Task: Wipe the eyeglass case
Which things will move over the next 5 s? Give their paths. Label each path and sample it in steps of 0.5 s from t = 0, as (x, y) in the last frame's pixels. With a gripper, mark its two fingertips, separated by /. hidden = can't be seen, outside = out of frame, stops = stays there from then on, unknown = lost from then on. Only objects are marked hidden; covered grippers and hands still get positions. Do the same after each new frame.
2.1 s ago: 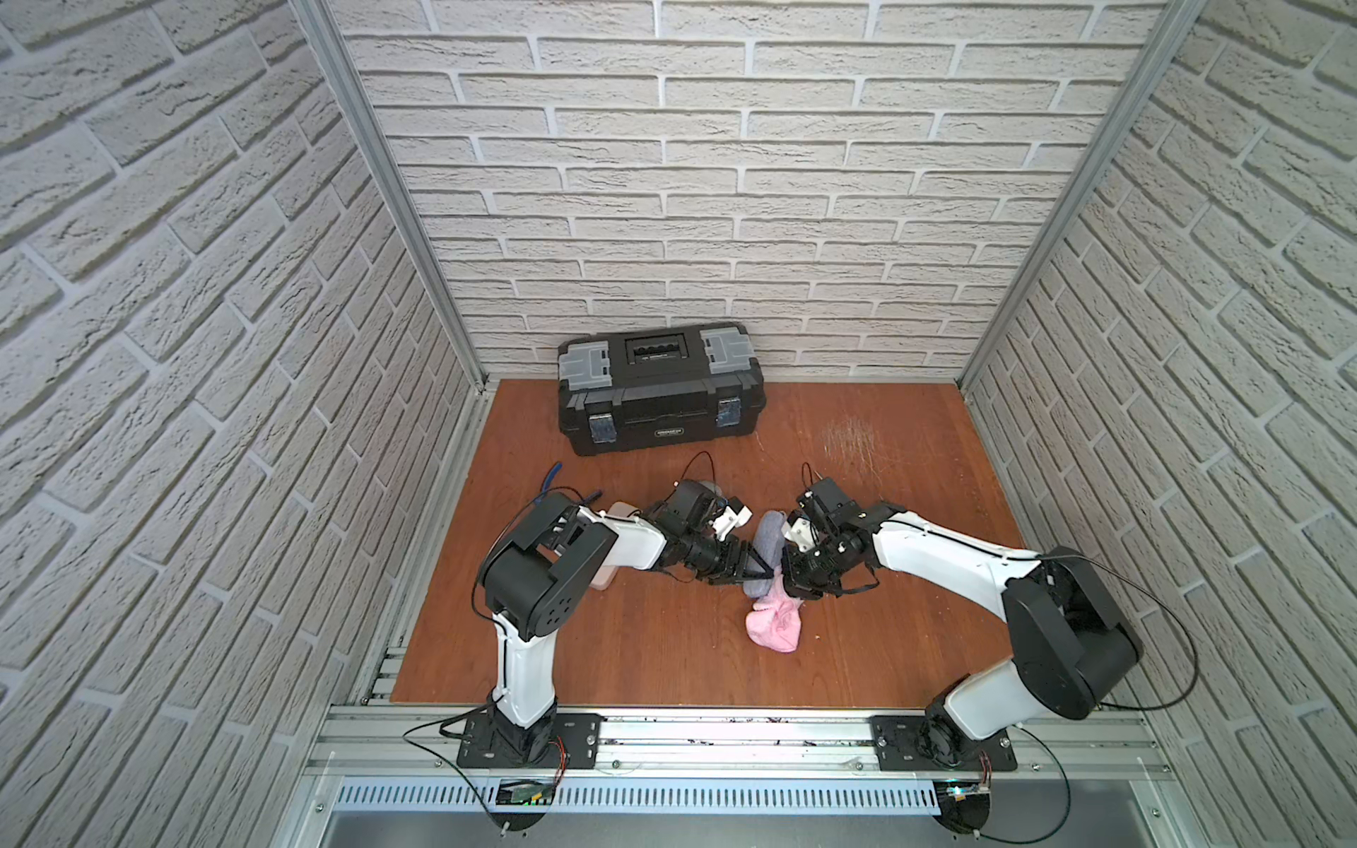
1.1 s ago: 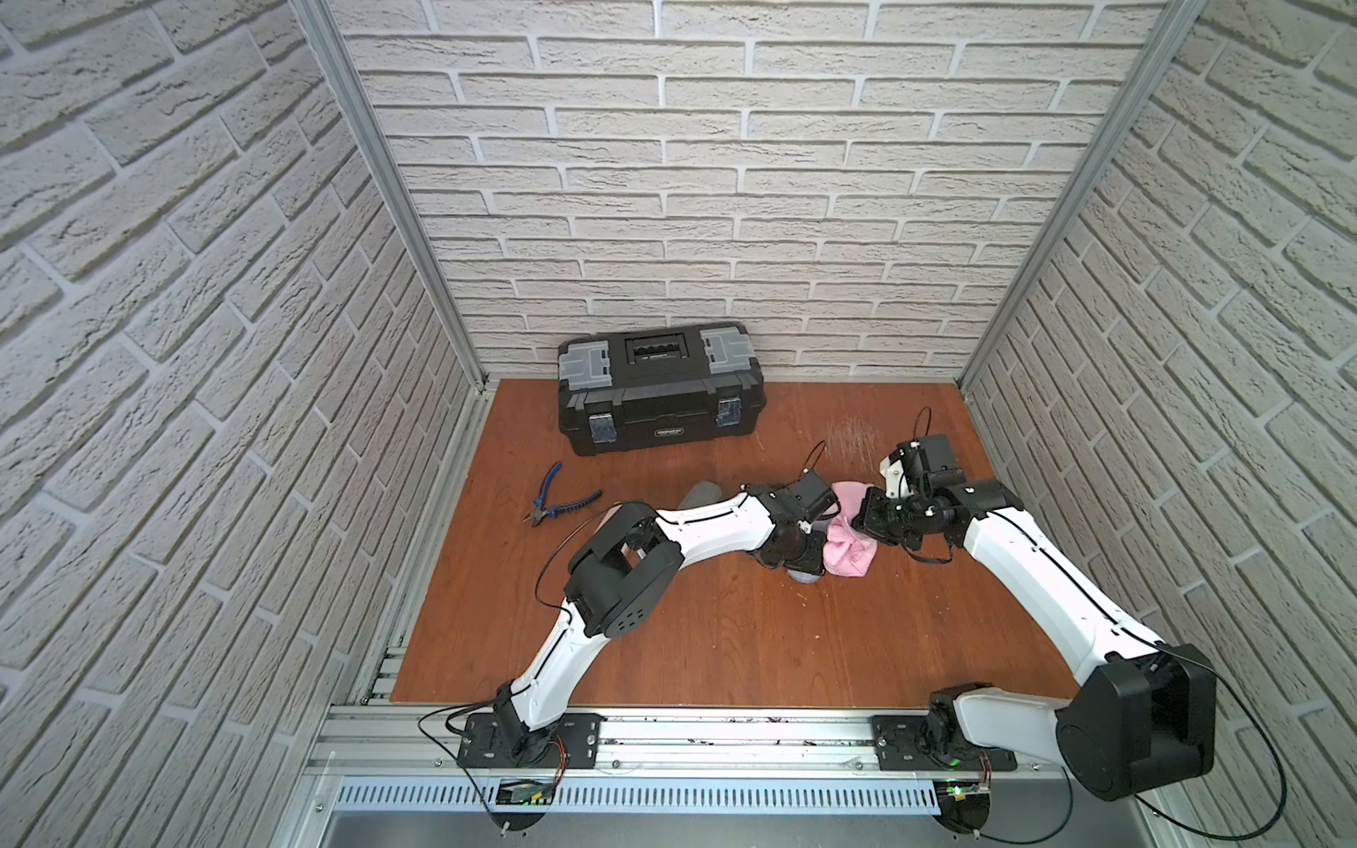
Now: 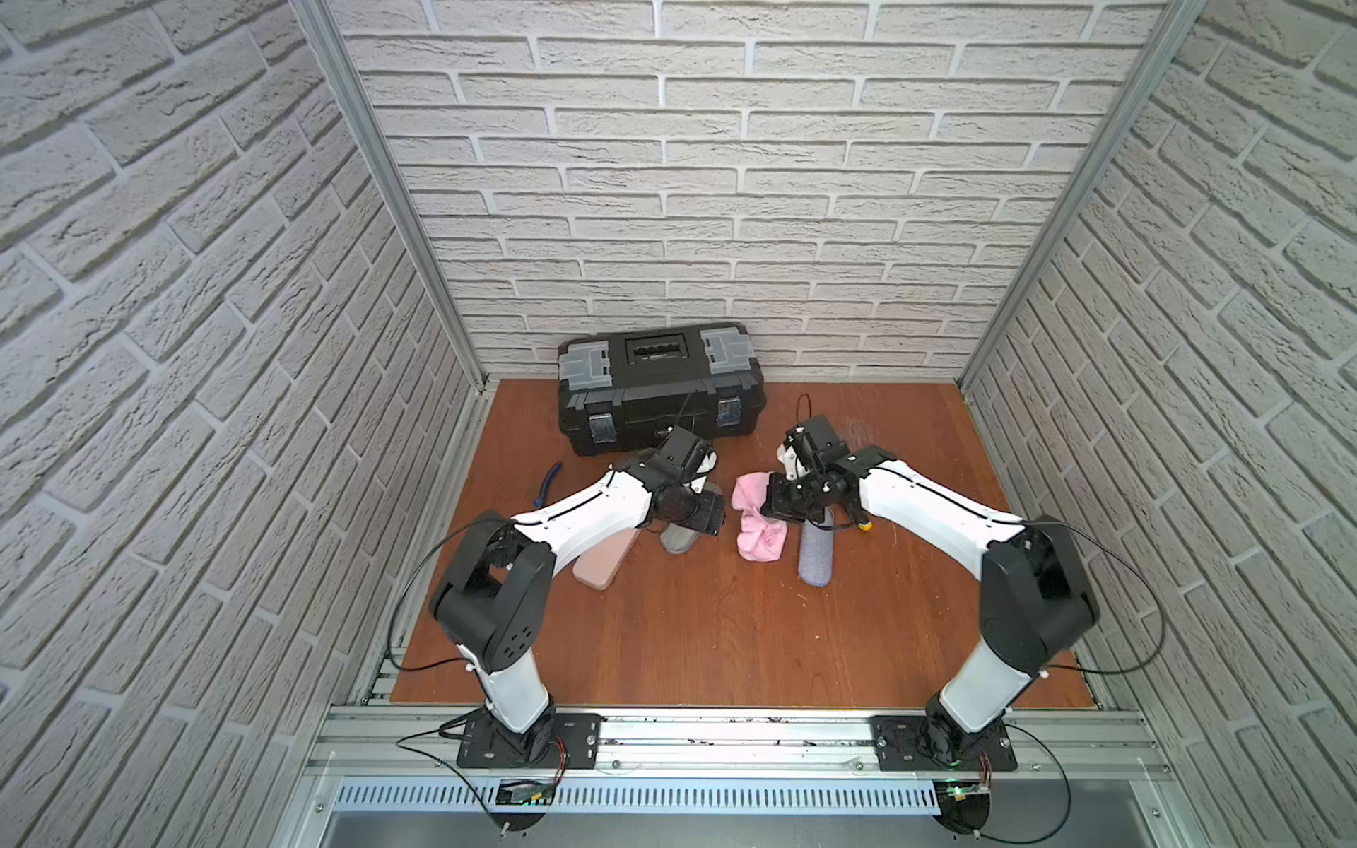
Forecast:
pink cloth: (757, 517) (772, 538) (784, 530) (795, 525) (804, 534) (799, 562) (792, 565) (774, 557) (769, 545) (743, 539) (760, 540)
lavender-blue eyeglass case: (816, 547) (816, 547) (830, 550) (842, 553) (842, 553) (846, 553) (853, 552) stops
grey eyeglass case: (691, 517) (698, 517) (725, 540) (748, 563) (759, 587) (755, 588) (748, 586) (735, 584) stops
robot's left gripper: (687, 511)/(724, 521) (672, 521)/(709, 535) (680, 525)/(710, 538) (733, 568)/(751, 595) (726, 573)/(749, 605) (729, 574)/(748, 603) (718, 580)/(738, 608) stops
robot's right gripper: (765, 511)/(768, 511) (779, 532)/(782, 533) (798, 538)/(801, 539) (801, 516)/(803, 517) (809, 529)/(812, 529) (783, 573)/(786, 574) (760, 559)/(762, 559) (792, 548)/(794, 548) (750, 560)/(752, 561) (728, 549)/(731, 549) (789, 535)/(792, 536)

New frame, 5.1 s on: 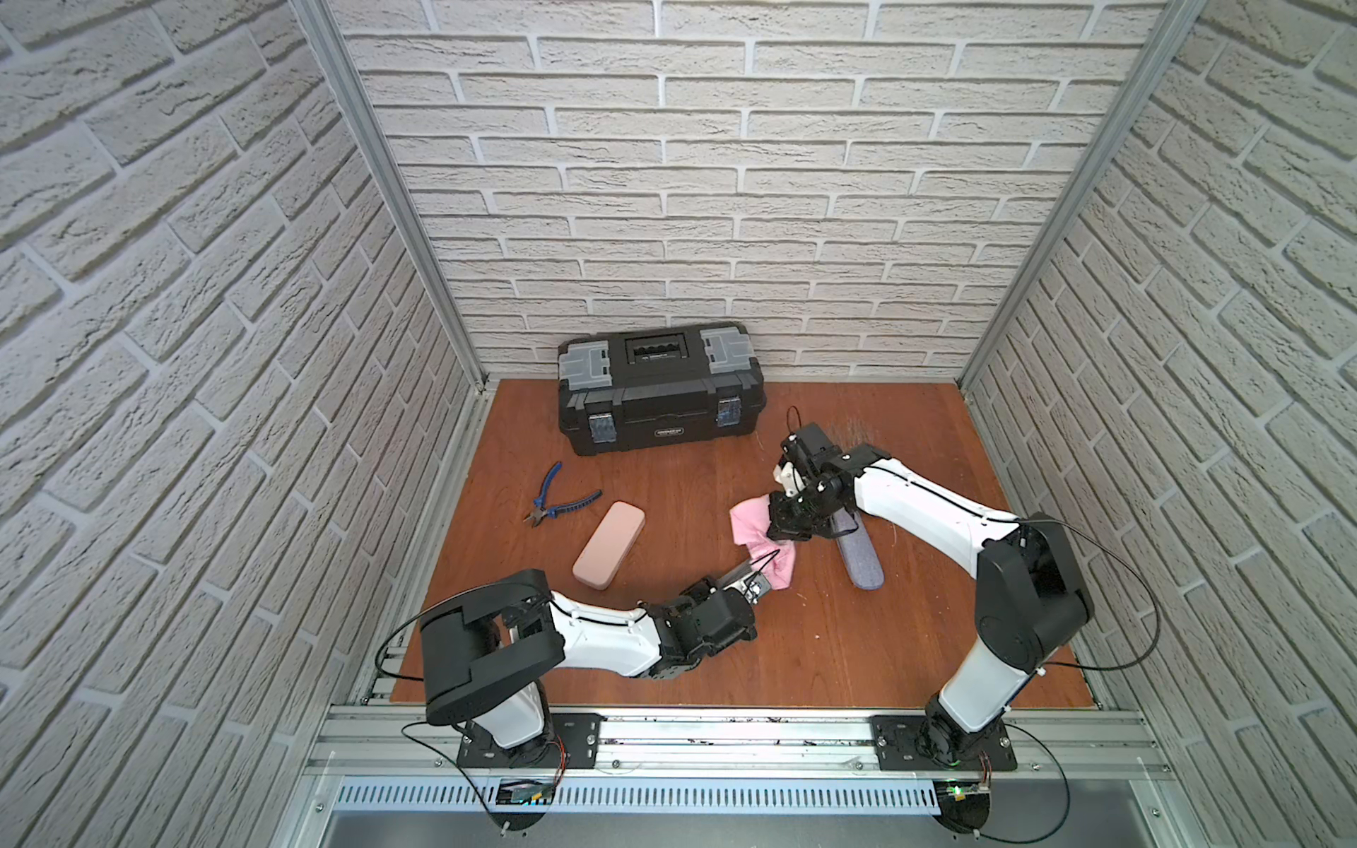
pink cloth: (763, 541) (789, 545) (778, 537) (758, 536) (728, 549) (714, 549) (729, 539) (760, 529) (766, 539) (780, 573) (757, 600)
robot's right gripper: (770, 537)/(773, 537) (794, 538)/(796, 539) (751, 564)/(753, 565) (756, 529)/(758, 528) (737, 556)/(739, 557) (740, 521)/(743, 521) (756, 540)/(758, 540) (760, 534)/(762, 533) (774, 550)/(776, 550) (792, 570)/(794, 571) (750, 595)/(753, 596)

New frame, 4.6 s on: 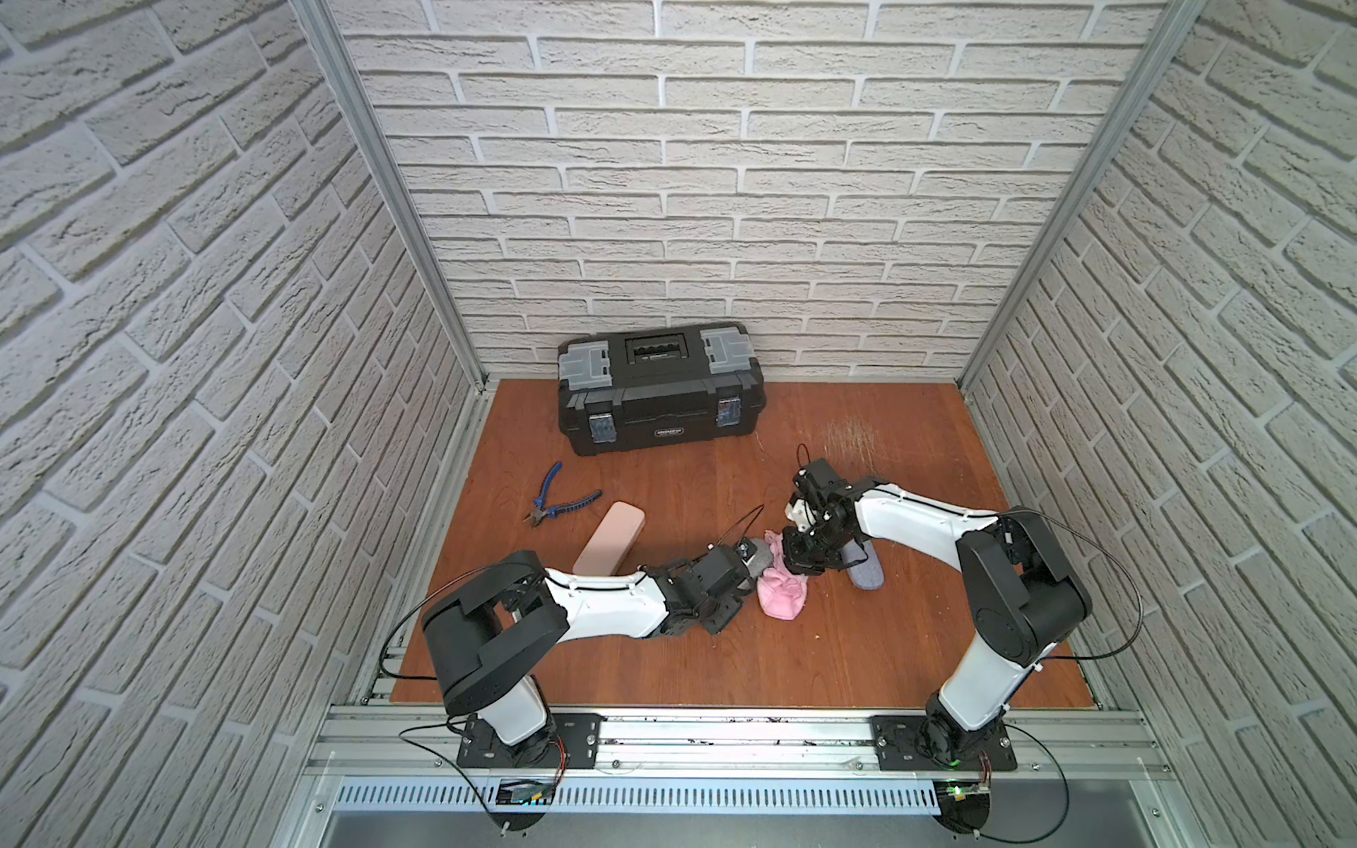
pink cloth: (782, 581) (751, 604) (772, 535) (777, 536) (778, 553) (757, 519) (838, 598) (825, 584) (813, 571) (775, 589) (763, 587)
grey eyeglass case: (744, 575) (734, 579) (748, 586) (751, 592) (751, 598) (765, 600) (757, 598) (759, 597) (761, 596) (744, 596) (738, 601)
robot's left gripper: (709, 581)/(733, 605) (709, 586)/(734, 606) (710, 587)/(736, 605) (718, 603)/(744, 623) (729, 610)/(760, 633) (745, 591)/(775, 615) (714, 555)/(746, 570) (727, 591)/(756, 614) (724, 595)/(751, 627) (719, 598)/(741, 625) (717, 598)/(738, 625)
robot's right gripper: (783, 574)/(785, 574) (745, 597)/(747, 598) (773, 548)/(776, 549) (811, 548)/(814, 548) (777, 546)/(780, 546) (765, 516)/(768, 516) (839, 590)/(842, 590) (808, 570)/(811, 570) (816, 562)/(818, 562) (761, 588)/(764, 589) (800, 558)/(803, 558)

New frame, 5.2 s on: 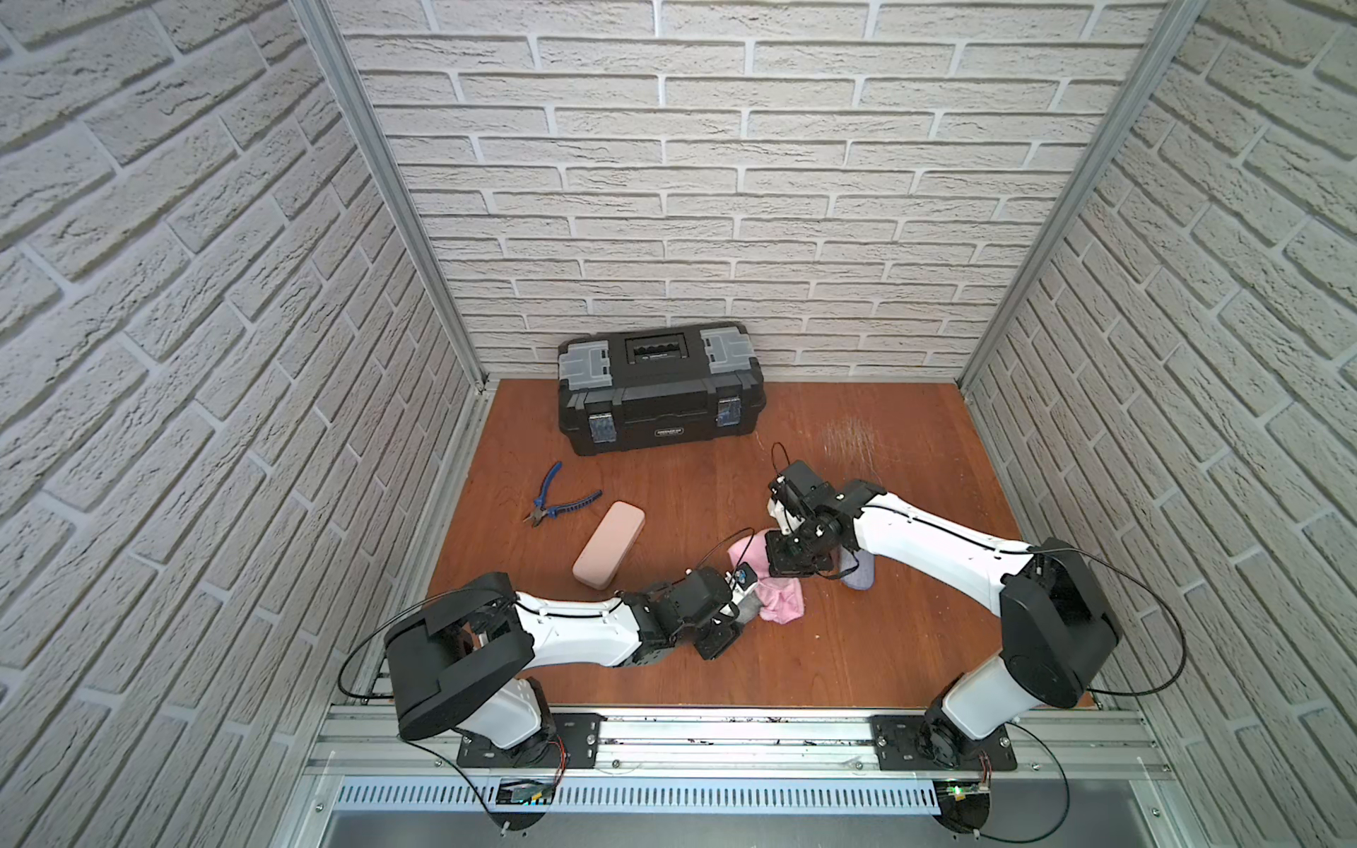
pink cloth: (768, 579) (793, 560) (753, 570) (769, 557) (771, 556) (716, 560) (754, 561) (740, 565) (755, 555) (788, 557) (788, 577)
robot's right gripper: (772, 573)/(775, 572) (794, 553)/(797, 553) (757, 572)/(759, 573) (754, 570)/(757, 571) (801, 538)/(803, 538) (709, 569)/(711, 569) (765, 562)/(768, 563) (718, 549)/(720, 549) (786, 556)/(789, 556) (764, 552)/(766, 551) (787, 569)/(789, 568)

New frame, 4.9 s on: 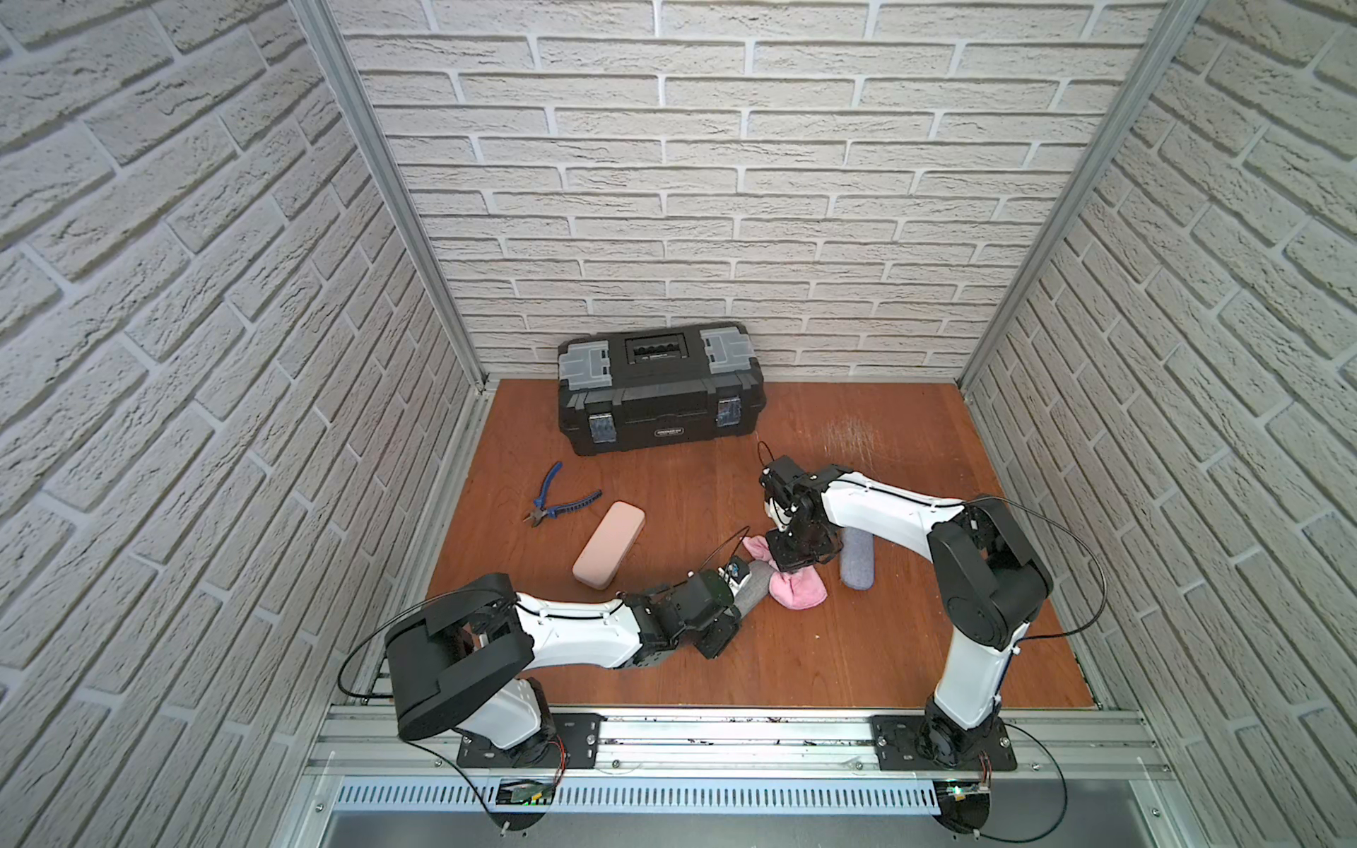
pink cloth: (789, 577) (779, 587) (759, 608) (742, 625) (774, 594) (802, 565) (780, 584) (768, 619) (753, 567) (770, 564) (787, 548)
grey eyeglass case: (742, 596) (738, 593) (731, 589) (726, 585) (739, 586) (750, 587) (746, 586) (738, 593) (739, 588) (742, 572) (741, 554)
robot's left gripper: (710, 599)/(735, 622) (708, 598)/(734, 619) (708, 598)/(733, 619) (710, 593)/(735, 611) (733, 607)/(754, 612) (731, 603)/(749, 603) (735, 606)/(751, 604) (733, 618)/(749, 615) (734, 609)/(750, 607) (731, 598)/(750, 594) (715, 569)/(742, 563)
robot's right gripper: (786, 569)/(789, 568) (784, 578)/(787, 578) (752, 610)/(755, 610) (741, 615)/(743, 616) (813, 556)/(816, 556) (804, 554)/(807, 554) (764, 576)/(766, 576) (752, 608)/(755, 608) (774, 539)/(777, 540) (745, 579)/(748, 579) (785, 579)/(788, 580)

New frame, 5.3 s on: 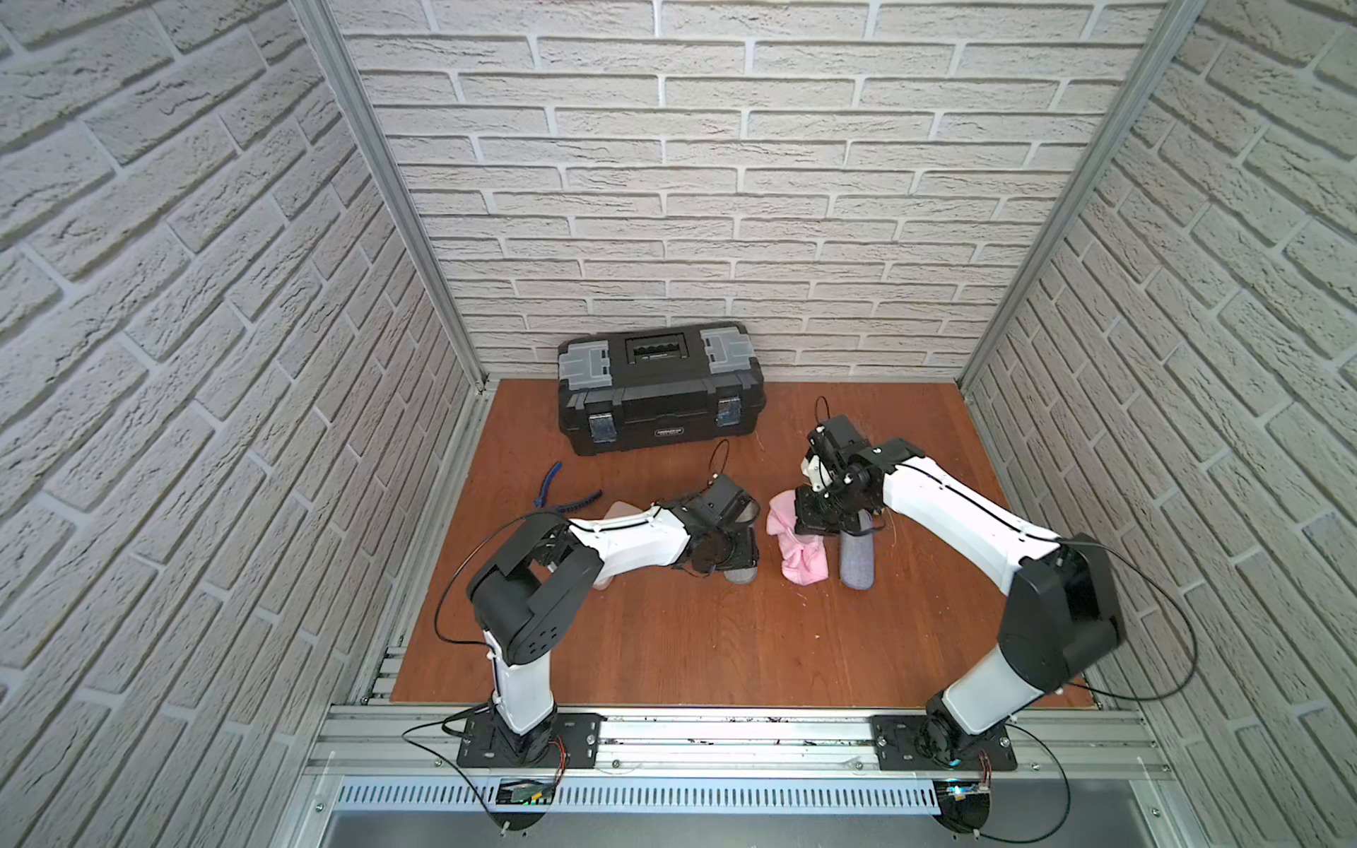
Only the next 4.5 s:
pink cloth: (797, 538) (818, 555) (841, 543) (851, 521) (863, 514) (868, 509) (829, 505) (775, 514) (756, 519) (755, 519)
grey eyeglass case: (740, 543) (776, 531) (798, 532) (812, 536) (820, 540) stops
robot's left gripper: (726, 562)/(756, 557) (763, 551)/(794, 548) (786, 555)/(818, 553) (807, 560)/(839, 559) (807, 561)/(841, 561) (803, 562)/(842, 565) (702, 540)/(744, 544) (586, 549)/(630, 545) stops
robot's right gripper: (797, 531)/(800, 532) (822, 548)/(825, 549) (835, 542)/(838, 543) (871, 498)/(874, 499) (874, 500)/(877, 501) (872, 502)/(875, 503) (841, 497)/(844, 498) (770, 514)/(773, 514) (757, 513)/(760, 514) (756, 512)/(759, 512)

